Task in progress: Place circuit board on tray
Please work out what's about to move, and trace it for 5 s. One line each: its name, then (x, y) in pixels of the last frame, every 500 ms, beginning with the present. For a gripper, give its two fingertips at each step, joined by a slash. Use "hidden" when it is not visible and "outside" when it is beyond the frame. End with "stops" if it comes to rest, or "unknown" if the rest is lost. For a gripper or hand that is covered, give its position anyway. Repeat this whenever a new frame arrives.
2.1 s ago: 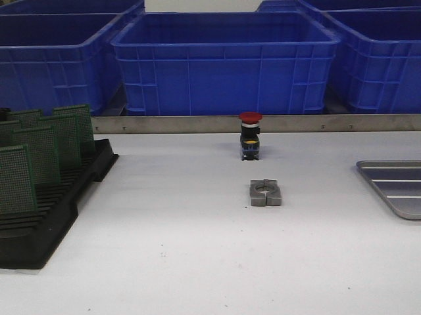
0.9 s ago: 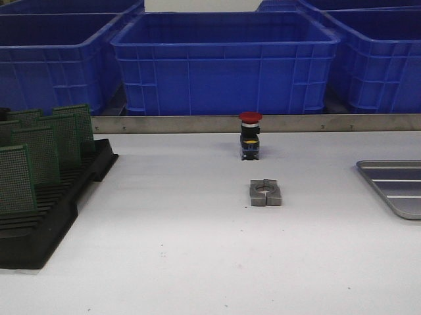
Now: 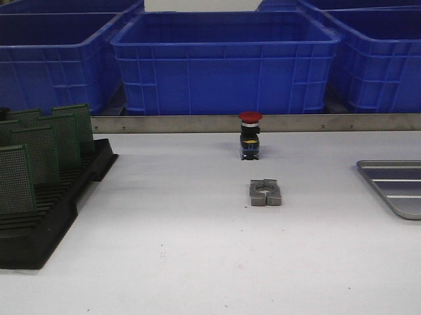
green perforated circuit board: (7, 180) (7, 180) (7, 180) (7, 180) (14, 162) (88, 102) (198, 50) (233, 54) stops
robot's left gripper: outside outside (24, 162)/(13, 178) (27, 183)/(21, 192) (22, 174)/(21, 175) (99, 75)/(99, 75) (233, 34)/(233, 34) (262, 34)/(262, 34) stops
robot's right gripper: outside outside outside outside outside outside outside outside outside outside (319, 23)/(352, 30)

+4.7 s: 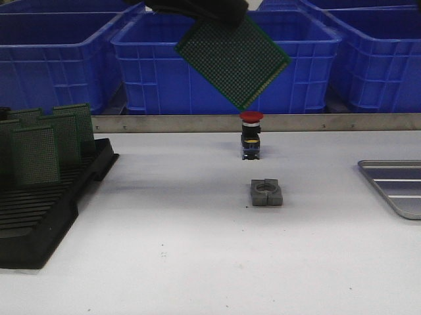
green perforated circuit board: (233, 54) (233, 54) (235, 54) (238, 54) (254, 64) (323, 118) (392, 173) (420, 194) stops
robot's left gripper: (262, 34)/(262, 34) (262, 34)/(262, 34) (262, 34)/(262, 34) (261, 33)/(264, 32) (215, 6)/(223, 2) outside (173, 12)/(177, 14) (60, 86)/(42, 108) (8, 119)/outside (51, 147)/(41, 167) (42, 166)/(41, 168)
robot's right gripper: (414, 1)/outside (269, 17)/(289, 14) (235, 59)/(248, 56) (238, 58)/(238, 58) (268, 57)/(268, 57) (406, 109)/(407, 109) outside outside stops

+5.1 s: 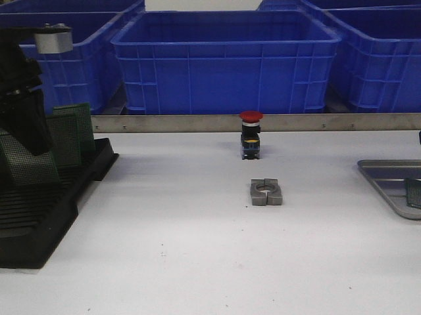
green perforated circuit board: (29, 157) (60, 89) (154, 79) (196, 80) (201, 81) (210, 81) (293, 124) (418, 131) (420, 172) stops
robot's left gripper: (42, 166)/(41, 167) (74, 88)/(74, 89) (177, 69)/(176, 69) (229, 71)/(229, 71) (234, 68)/(234, 68) (231, 60)/(232, 74) (193, 54)/(195, 67) (193, 54)/(195, 67) (193, 57)/(194, 69) (123, 34)/(124, 34) outside
robot's right gripper: outside (385, 93)/(418, 115) (248, 89)/(261, 81) (205, 117)/(223, 103) (204, 107)/(205, 107) (205, 107)/(205, 107) (295, 149)/(296, 150) outside outside outside (393, 8)/(393, 8)

